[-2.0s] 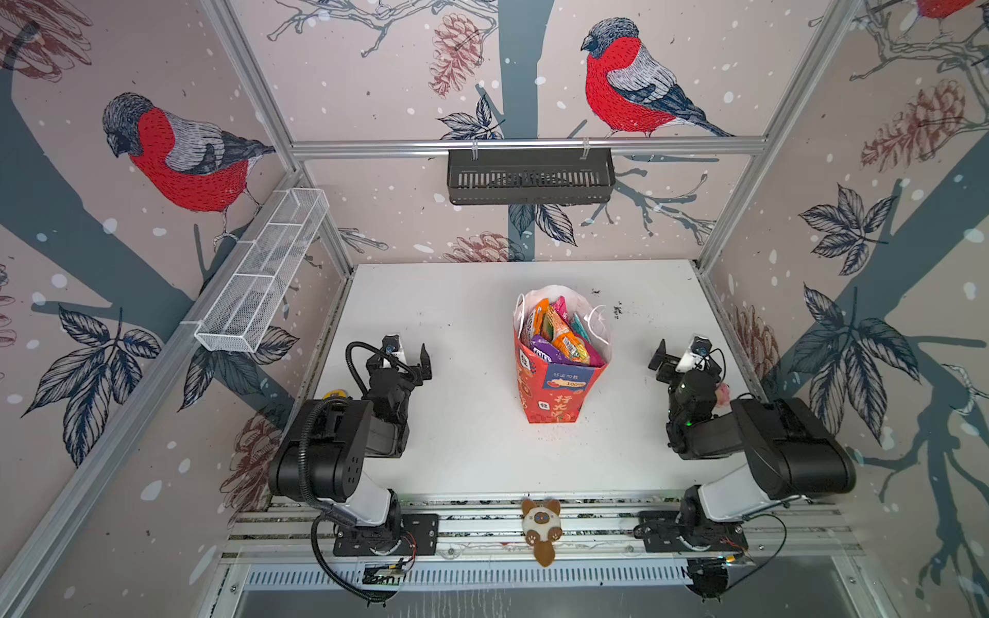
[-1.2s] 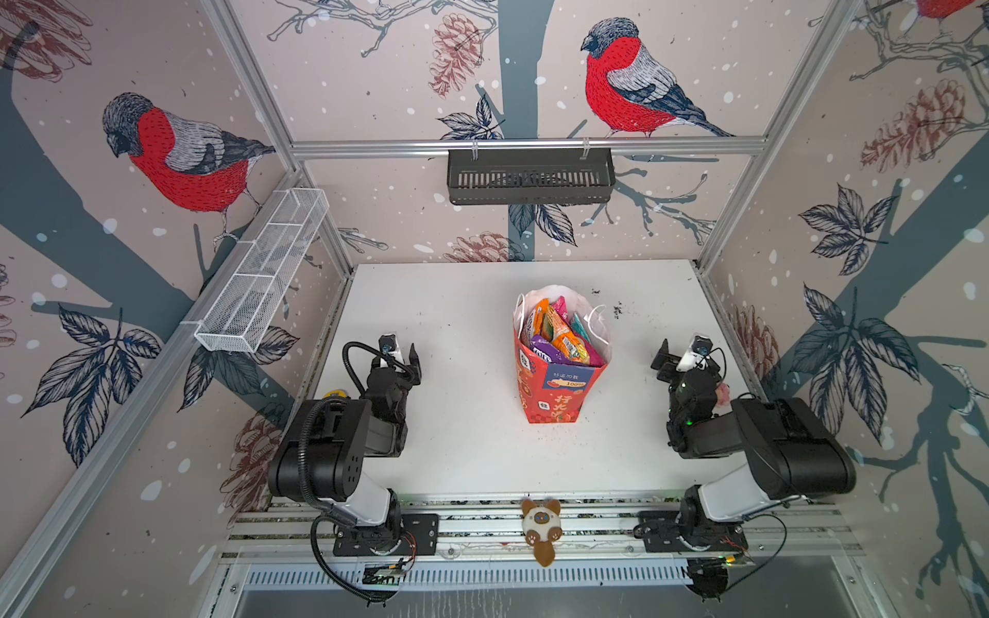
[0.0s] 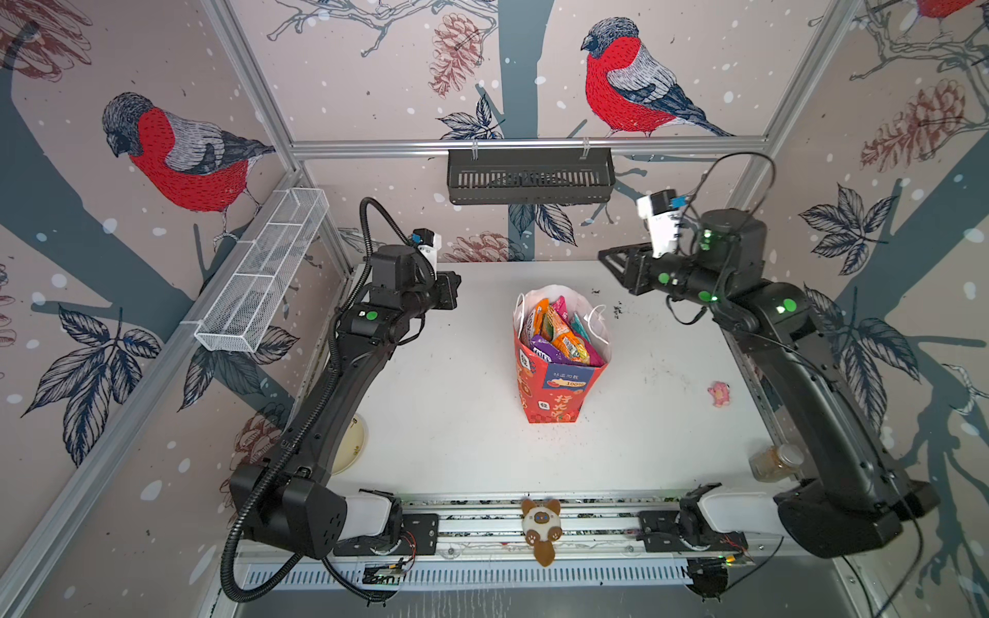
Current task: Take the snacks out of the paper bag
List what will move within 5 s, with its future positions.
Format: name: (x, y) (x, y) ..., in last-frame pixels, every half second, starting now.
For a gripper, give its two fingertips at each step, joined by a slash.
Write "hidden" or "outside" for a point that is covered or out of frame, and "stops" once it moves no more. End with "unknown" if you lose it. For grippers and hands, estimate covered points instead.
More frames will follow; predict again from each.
orange and pink candy packet: (567, 340) (567, 340) (567, 340) (567, 341) (567, 343) (567, 343) (567, 343) (567, 343) (565, 338) (572, 304) (637, 242)
left gripper: (459, 277)/(459, 283) (473, 278)/(473, 284) (476, 286)/(476, 290) (482, 284)/(482, 289) (501, 298)/(501, 304) (513, 306)/(513, 313) stops
right gripper: (600, 252)/(601, 258) (536, 306)/(542, 314) (547, 326)/(556, 331) (548, 329)/(561, 334) (553, 332)/(562, 335) (553, 332)/(561, 335) (553, 332)/(560, 335) (553, 332)/(557, 335) (552, 324)/(555, 327) (569, 282)/(570, 288) (651, 233)/(651, 239)

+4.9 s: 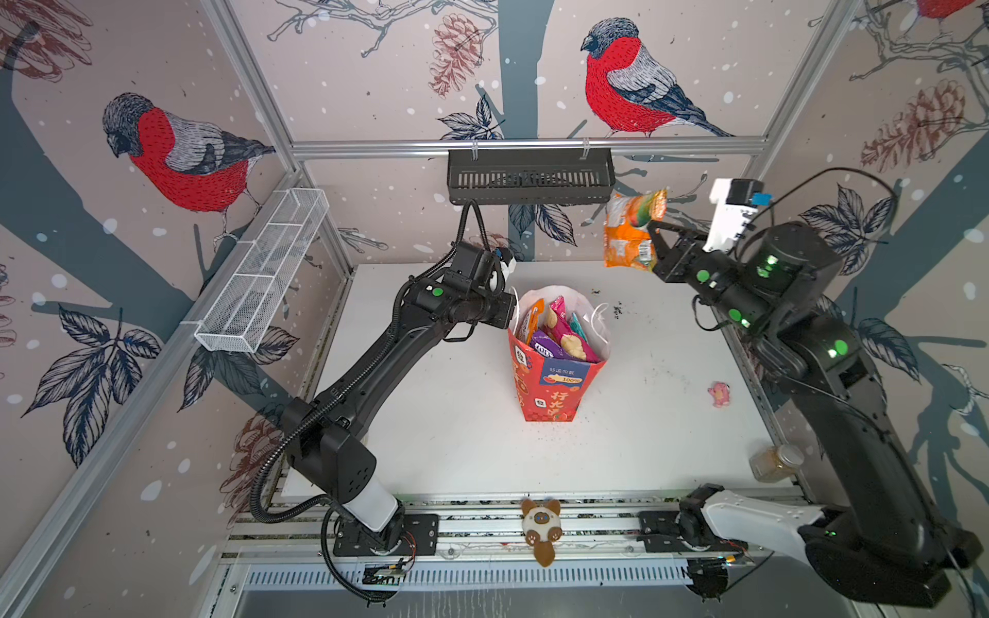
orange and pink candy packet: (632, 232) (671, 309) (660, 356) (644, 372) (627, 372) stops
right gripper: (647, 224)/(647, 230) (675, 290)/(677, 295) (658, 336)/(662, 337) (635, 351)/(640, 351) (617, 341)/(620, 348) (595, 295)/(598, 307) (562, 270)/(567, 277) (543, 297)/(550, 303) (532, 316)/(540, 320) stops

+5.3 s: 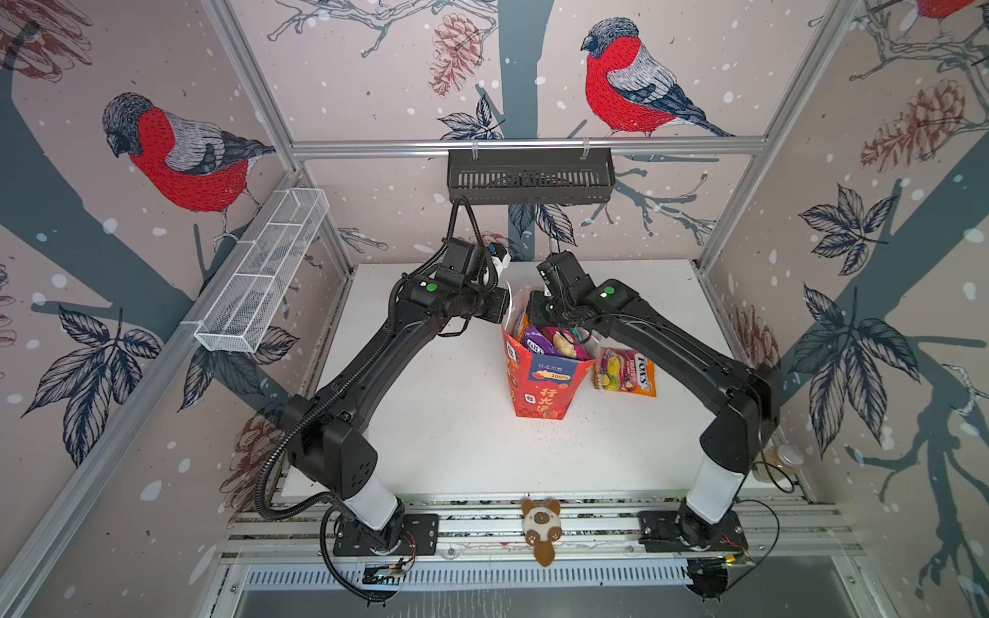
orange candy packet: (525, 326) (525, 326) (528, 322) (532, 308) (592, 288) (681, 285) (689, 335) (650, 330) (623, 320) (614, 312) (615, 330)
right gripper: (530, 320)/(536, 323) (530, 319)/(534, 322) (533, 308)/(536, 312) (540, 286)/(541, 290) (601, 259)/(601, 264) (689, 254)/(689, 258) (688, 319)/(689, 323) (655, 310)/(655, 315) (631, 302)/(632, 307) (623, 301)/(625, 306) (634, 320)/(635, 327)

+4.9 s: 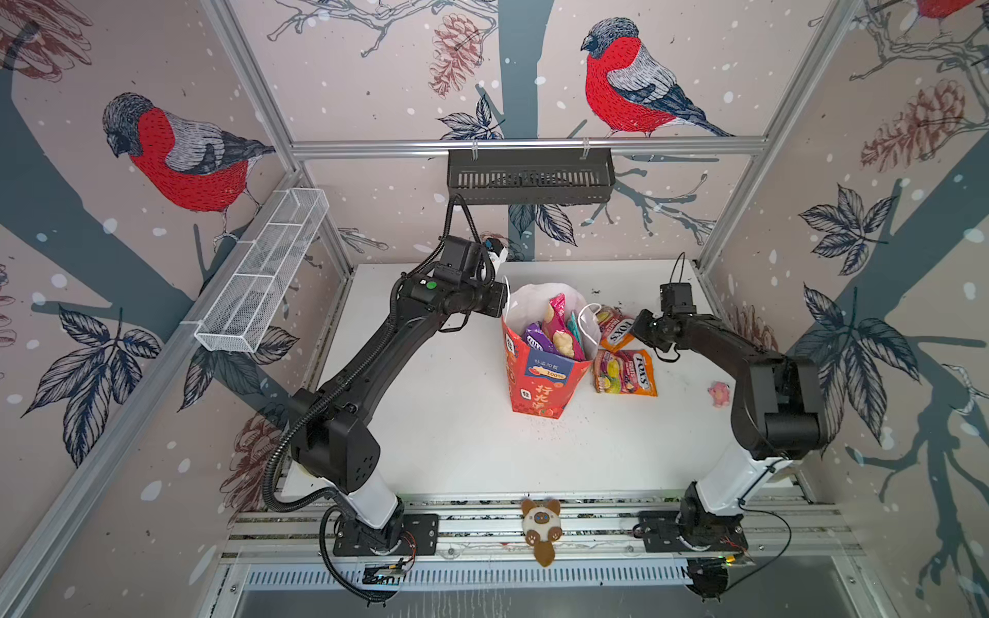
purple snack packet: (539, 340) (539, 340) (539, 340) (537, 341) (536, 341) (536, 342) (536, 343) (536, 343) (536, 334) (544, 320) (547, 316)
right gripper: (632, 324)/(634, 331) (641, 300)/(641, 311) (581, 280)/(585, 290) (532, 310)/(537, 320) (535, 330)/(543, 342) (531, 330)/(538, 343) (524, 334)/(532, 346) (525, 338)/(530, 343) (537, 324)/(540, 329) (547, 304)/(549, 309) (556, 298)/(557, 302)

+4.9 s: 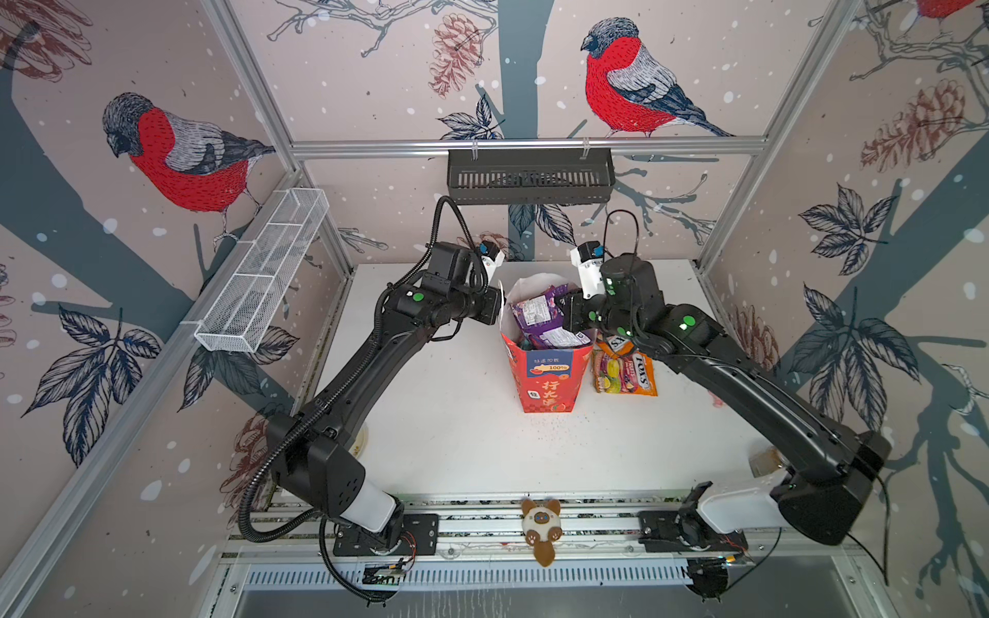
purple snack packet: (547, 317) (546, 315) (564, 295) (555, 305) (546, 315) (544, 304) (542, 294) (541, 295) (540, 306) (540, 317) (539, 324)
right gripper: (556, 298)/(558, 303) (553, 295)/(555, 300) (572, 269)/(573, 273) (561, 282)/(562, 287) (550, 295)/(552, 300) (546, 281)/(547, 286) (546, 266)/(547, 270) (544, 269)/(546, 273) (546, 273)/(548, 279) (547, 277)/(551, 285) (557, 273)/(561, 282)

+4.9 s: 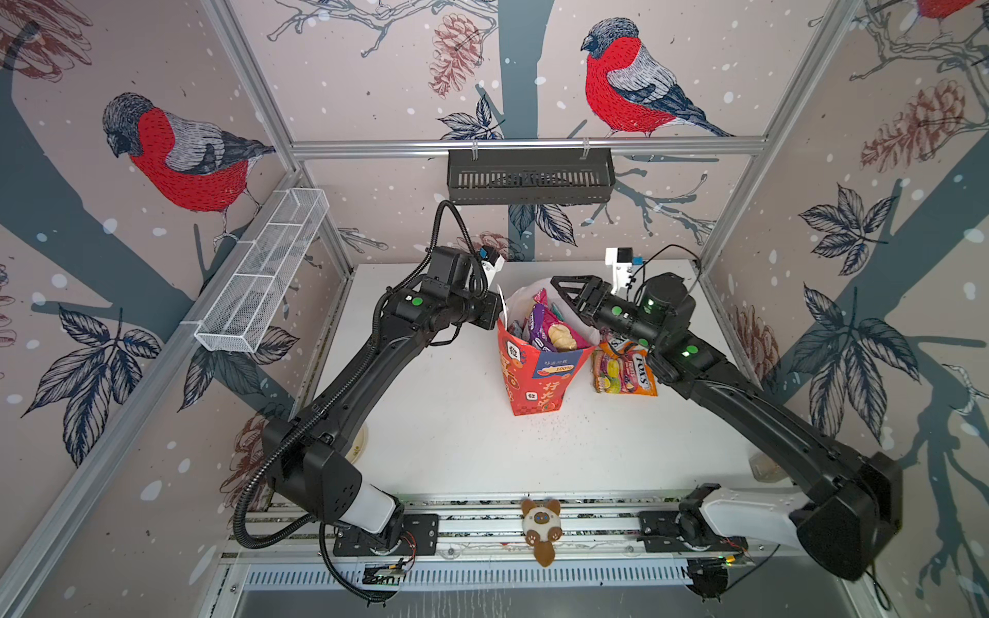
purple snack packet: (539, 324) (539, 324) (534, 331) (533, 340) (533, 341) (535, 343) (544, 329) (575, 281) (668, 284) (698, 342) (706, 369)
left gripper: (502, 306)/(502, 311) (502, 306)/(502, 311) (497, 314)/(497, 319) (494, 326)/(494, 331) (493, 328)/(493, 332) (493, 328)/(493, 332) (493, 326)/(493, 331) (493, 322)/(493, 327) stops
right gripper: (550, 278)/(555, 287) (586, 253)/(586, 261) (532, 294)/(534, 303) (521, 326)/(527, 334) (519, 335)/(527, 341) (512, 337)/(516, 340) (524, 321)/(527, 326) (584, 270)/(586, 274) (667, 287)/(668, 291) (694, 329)/(697, 333) (697, 349)/(702, 351)

